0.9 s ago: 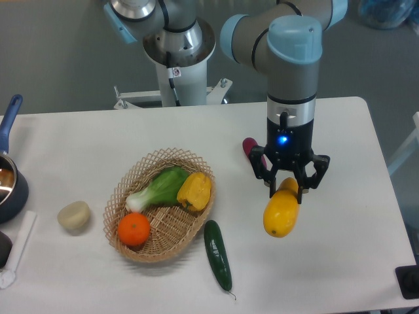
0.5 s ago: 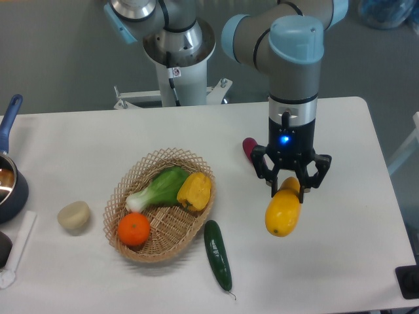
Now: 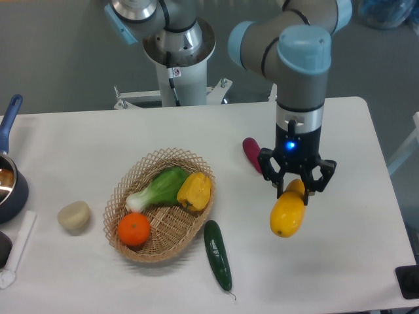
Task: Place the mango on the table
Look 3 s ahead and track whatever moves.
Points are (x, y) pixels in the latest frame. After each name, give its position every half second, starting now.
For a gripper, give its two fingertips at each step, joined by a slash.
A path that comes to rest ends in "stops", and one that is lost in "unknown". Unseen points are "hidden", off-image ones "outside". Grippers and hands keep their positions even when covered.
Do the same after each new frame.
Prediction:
yellow mango: (288, 210) (287, 207) (278, 205) (272, 202) (268, 202) stops
gripper: (303, 201)/(283, 196) (301, 201)/(285, 193) (290, 200)/(276, 192) (286, 197)/(272, 190) (284, 197)/(266, 187) (313, 202)/(279, 186) (374, 197)/(329, 185)

